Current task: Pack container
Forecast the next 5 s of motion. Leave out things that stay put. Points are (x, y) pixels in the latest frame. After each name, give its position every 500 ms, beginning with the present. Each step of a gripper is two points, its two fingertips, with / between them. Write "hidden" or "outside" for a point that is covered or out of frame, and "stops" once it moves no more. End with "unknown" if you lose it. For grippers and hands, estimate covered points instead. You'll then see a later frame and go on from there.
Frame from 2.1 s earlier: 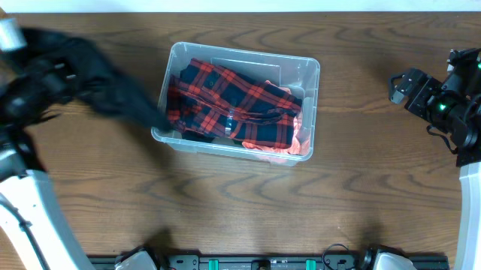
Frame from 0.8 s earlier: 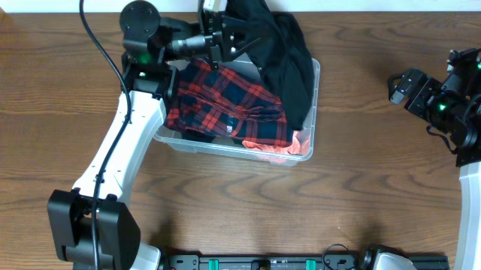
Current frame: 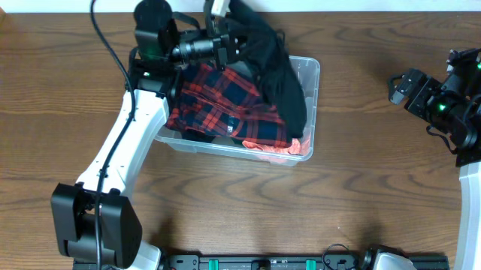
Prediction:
folded black garment: (271, 66) (273, 78) (259, 91) (250, 96) stops
left gripper: (256, 45)/(254, 40) (259, 61)/(257, 57) (219, 94)/(219, 77) (197, 105)/(198, 82) (229, 101)/(232, 79) (227, 108)/(234, 80) (219, 117)/(224, 93) (216, 136)/(222, 110) (216, 127)/(223, 102) (230, 103)/(236, 81) (219, 105)/(222, 82)

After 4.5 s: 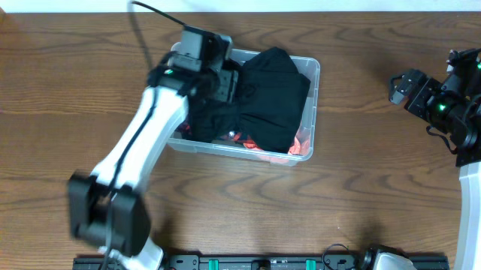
left gripper: (230, 103)/(236, 81) (219, 105)/(222, 82) (196, 114)/(196, 89) (157, 132)/(152, 106) (141, 140)/(134, 113) stops
right gripper: (391, 99)/(392, 78) (391, 99)/(392, 78) (391, 99)/(392, 78) (391, 99)/(392, 78) (391, 99)/(392, 78) (388, 98)/(415, 92) (366, 135)/(413, 136) (349, 170)/(394, 169) (343, 174)/(386, 173) stops

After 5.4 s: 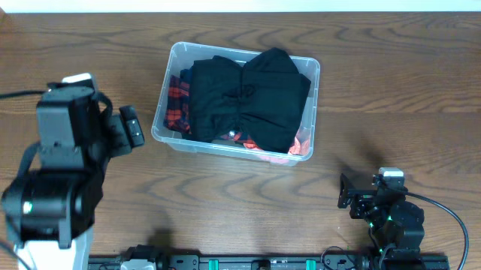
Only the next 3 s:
left gripper: (140, 141)/(132, 114) (140, 153)/(107, 150) (147, 161)/(100, 171) (160, 164)/(117, 171) (165, 166)/(123, 170) stops

